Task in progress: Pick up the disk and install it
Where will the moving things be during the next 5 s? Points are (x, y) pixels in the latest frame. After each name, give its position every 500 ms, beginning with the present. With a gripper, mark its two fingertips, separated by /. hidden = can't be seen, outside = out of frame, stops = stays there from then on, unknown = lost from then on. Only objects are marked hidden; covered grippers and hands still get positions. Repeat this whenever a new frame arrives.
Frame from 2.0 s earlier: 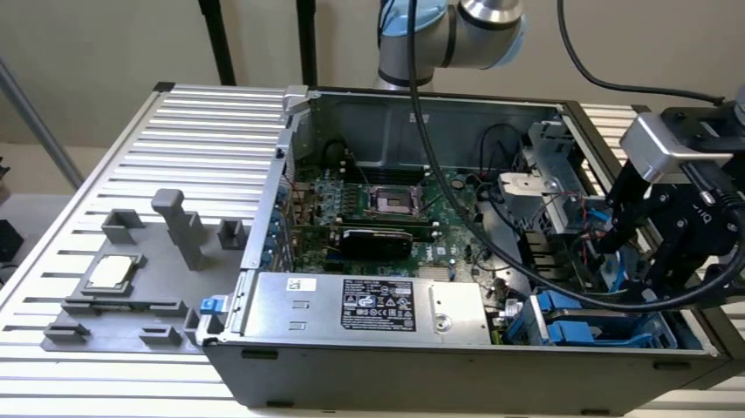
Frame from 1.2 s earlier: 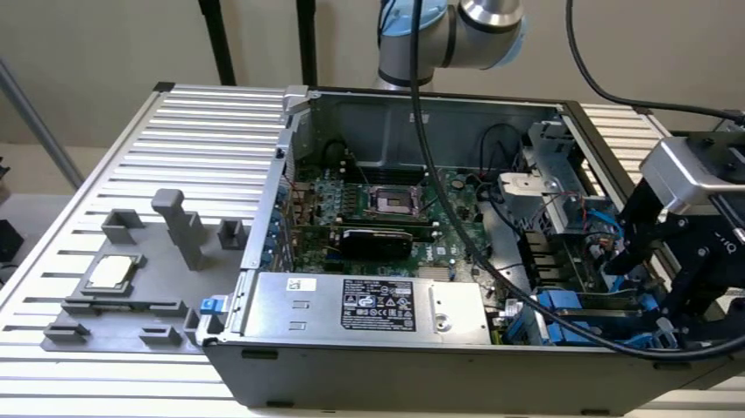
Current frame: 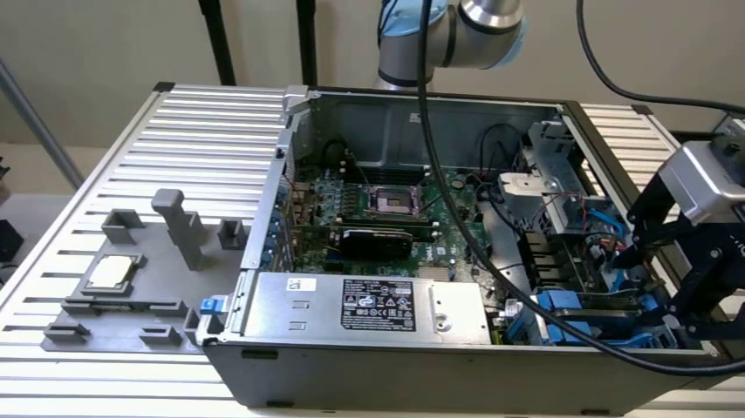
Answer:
gripper: (622, 265)/(646, 316) (624, 269)/(646, 314) (632, 275)/(651, 311) (636, 275)/(657, 310) (636, 278)/(653, 306) (634, 280)/(650, 304) (635, 283)/(646, 299) (636, 286)/(641, 293) (628, 286)/(632, 292) (619, 286)/(623, 292) (617, 287)/(620, 293)

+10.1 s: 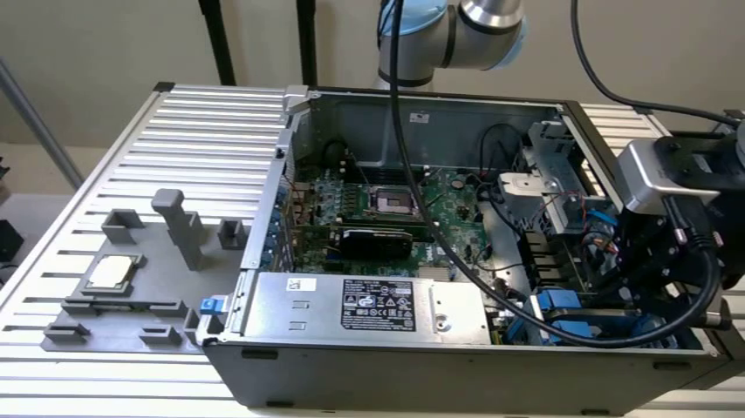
gripper: (607, 286)/(609, 292) (608, 286)/(610, 292) (608, 287)/(610, 293) (607, 289)/(609, 295) (608, 281)/(613, 295) (602, 277)/(606, 291) (583, 277)/(587, 291) stops

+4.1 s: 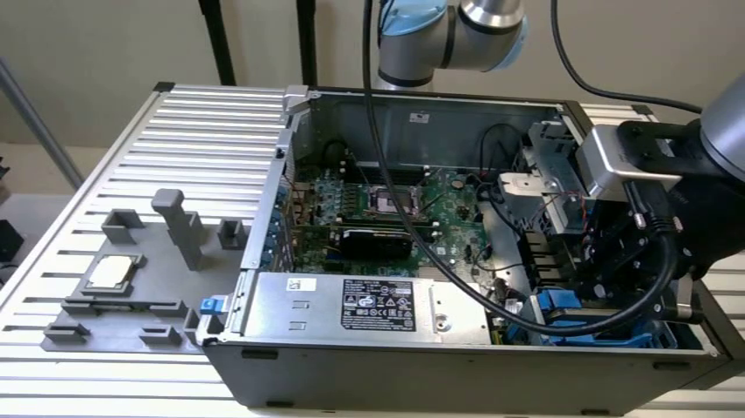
gripper: (582, 277)/(586, 291) (582, 277)/(586, 291) (589, 271)/(593, 285) (602, 256)/(606, 271) (609, 252)/(614, 267) (613, 240)/(620, 262) (622, 239)/(630, 260) (630, 242)/(639, 263) (634, 244)/(644, 265) (628, 239)/(638, 258) (629, 242)/(639, 261)

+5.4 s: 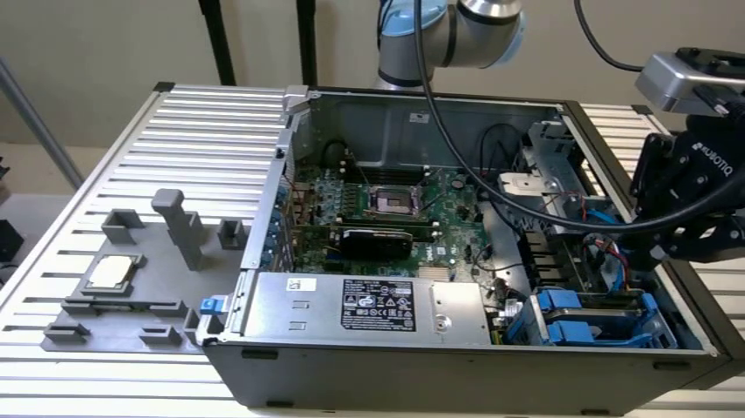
gripper: (627, 245)/(638, 264) (626, 247)/(636, 264) (627, 253)/(632, 261) (628, 254)/(631, 259) (625, 246)/(629, 251) (619, 237)/(622, 241) (604, 236)/(606, 241) (588, 239)/(591, 244) (593, 247)/(595, 252) (599, 260)/(602, 265) (602, 269)/(605, 275)

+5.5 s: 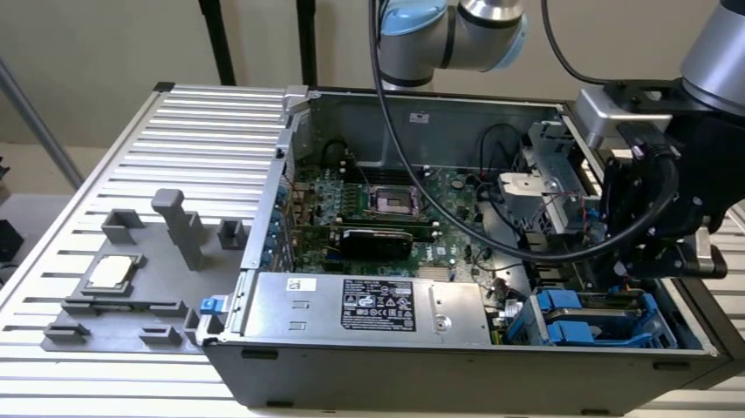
gripper: (604, 272)/(607, 277) (602, 275)/(605, 281) (601, 278)/(604, 284) (601, 281)/(604, 287) (599, 282)/(601, 288) stops

